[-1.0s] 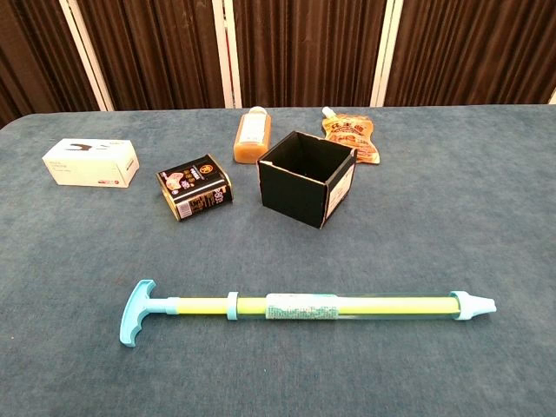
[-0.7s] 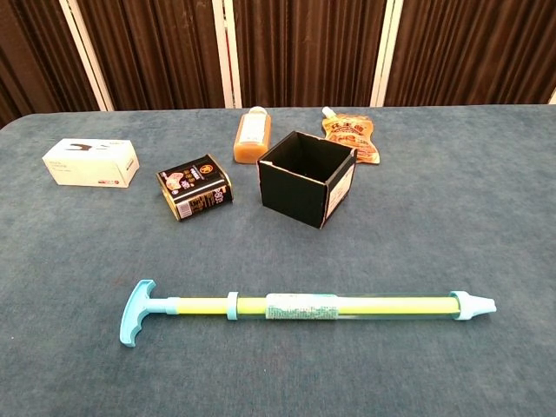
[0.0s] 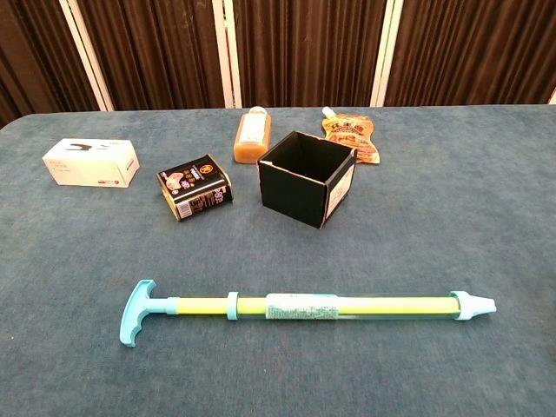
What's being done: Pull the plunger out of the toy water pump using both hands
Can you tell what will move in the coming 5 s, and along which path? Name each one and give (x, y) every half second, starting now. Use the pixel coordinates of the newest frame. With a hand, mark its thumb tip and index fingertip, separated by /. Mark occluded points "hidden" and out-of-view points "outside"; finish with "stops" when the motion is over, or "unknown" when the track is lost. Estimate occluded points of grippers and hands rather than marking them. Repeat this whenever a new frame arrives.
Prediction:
blue and green toy water pump: (308, 307) (308, 307) (308, 307) (308, 307) (308, 307) (310, 305) (313, 294) (309, 287) (299, 283) (311, 261) (315, 242)
left robot hand: outside (8, 215)/(32, 104) (5, 215)/(28, 107) (6, 218)/(32, 113) (5, 221)/(31, 118) (12, 223)/(37, 126) (55, 237)/(80, 173) (125, 262)/(143, 212) (164, 291)/(178, 251) (175, 263)/(177, 254) (165, 247)/(166, 242)
right robot hand: outside (516, 316)/(510, 269) (448, 336)/(443, 290) (421, 324)/(418, 285) (420, 322)/(418, 289) (422, 324)/(421, 293) (421, 315)/(421, 283) (415, 306)/(416, 274) (402, 301)/(404, 269) (414, 281)/(416, 249) (442, 259)/(446, 228)

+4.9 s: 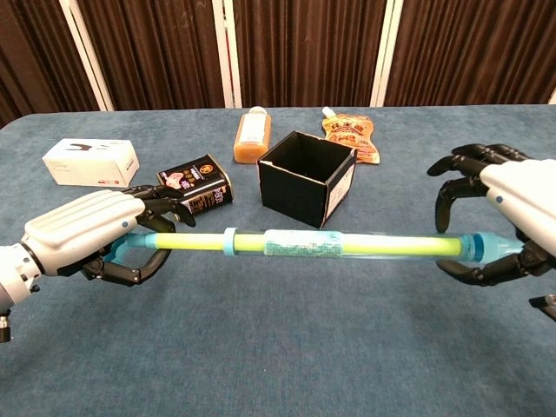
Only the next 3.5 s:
blue and green toy water pump: (314, 244) (318, 225) (318, 199) (326, 177) (328, 171) (324, 202) (318, 264) (321, 270)
left robot hand: (168, 248)/(169, 243) (148, 238)/(149, 231) (95, 226)/(94, 220) (71, 216)/(69, 211) (68, 212)/(65, 212) (74, 227)/(82, 230) (85, 261)/(119, 202) (50, 246)/(83, 148)
right robot hand: (437, 262)/(441, 232) (473, 235)/(478, 205) (522, 197)/(527, 169) outside (554, 160)/(554, 130) (550, 199)/(553, 171) (542, 261)/(539, 224) (554, 261)/(529, 171)

